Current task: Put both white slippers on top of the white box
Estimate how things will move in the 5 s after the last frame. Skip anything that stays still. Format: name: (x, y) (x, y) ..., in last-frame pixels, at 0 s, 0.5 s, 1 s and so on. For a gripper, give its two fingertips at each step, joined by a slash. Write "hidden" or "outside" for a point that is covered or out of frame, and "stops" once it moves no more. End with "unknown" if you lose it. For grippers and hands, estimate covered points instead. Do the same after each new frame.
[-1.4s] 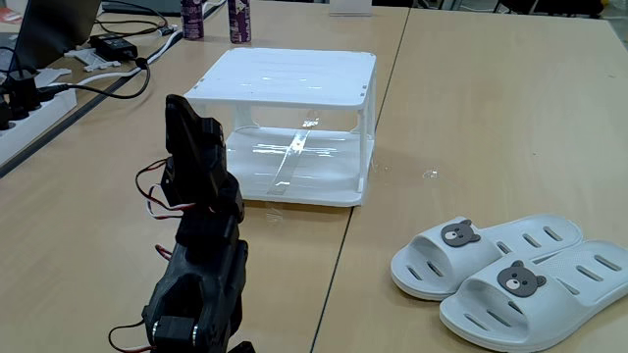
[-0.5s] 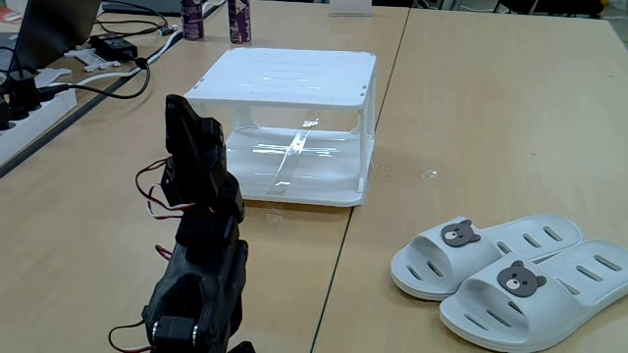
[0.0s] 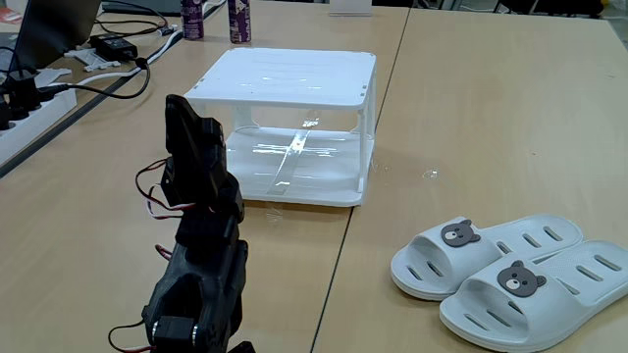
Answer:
white slipper with bear: (487, 256) (487, 256) (487, 256) (487, 256) (488, 255) (491, 253) (502, 243) (508, 239) (511, 174) (439, 106) (317, 58)
gripper: (174, 102)/(174, 102) (178, 91)/(178, 91) (277, 140)/(277, 140) (370, 235)/(370, 235) (421, 231)/(416, 249) (463, 232)/(458, 249) (488, 215)/(481, 232) (495, 208)/(488, 226) (503, 177)/(503, 178) outside outside

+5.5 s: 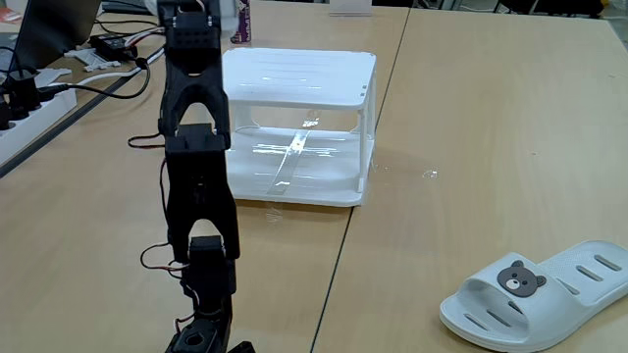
white slipper with bear: (194, 10) (228, 28) (252, 62) (245, 63) stops
gripper: outside outside (256, 30)/(256, 31) (241, 31)/(240, 41) (243, 39)/(239, 66) (234, 35)/(228, 71) (225, 48)/(220, 79) (241, 99)/(241, 99) (334, 221)/(334, 221) (429, 293)/(429, 295) (464, 263)/(457, 283)

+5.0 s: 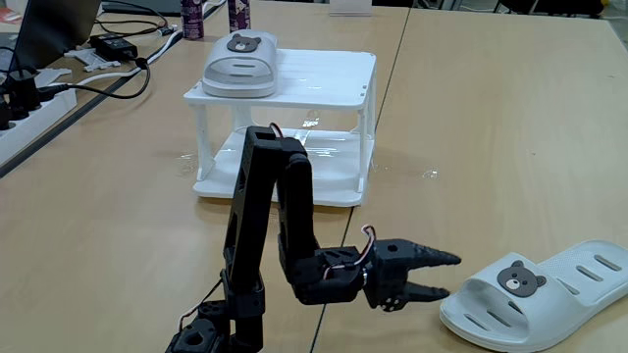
white slipper with bear: (537, 295) (537, 295) (545, 291) (503, 196) (461, 101) (420, 6) (362, 7) (303, 8) (308, 30) (329, 57) (316, 66)
gripper: (464, 263)/(457, 283) (515, 270)/(508, 290) (550, 248)/(541, 274) (559, 229)/(559, 230) (539, 1)/(539, 2) outside outside outside (290, 1)/(290, 1) (322, 23)/(322, 23) (291, 39)/(291, 39)

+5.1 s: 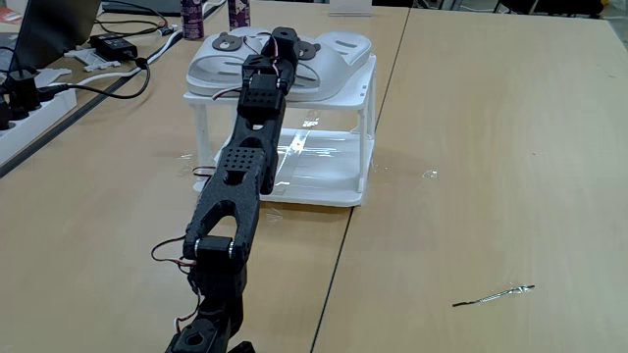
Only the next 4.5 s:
white slipper with bear: (312, 67) (307, 65) (301, 68) stops
gripper: (291, 39)/(291, 39) (288, 25)/(283, 53) (282, 23)/(276, 53) outside/(256, 34) outside outside/(259, 3) outside outside (180, 75)/(180, 75) (170, 106)/(170, 106)

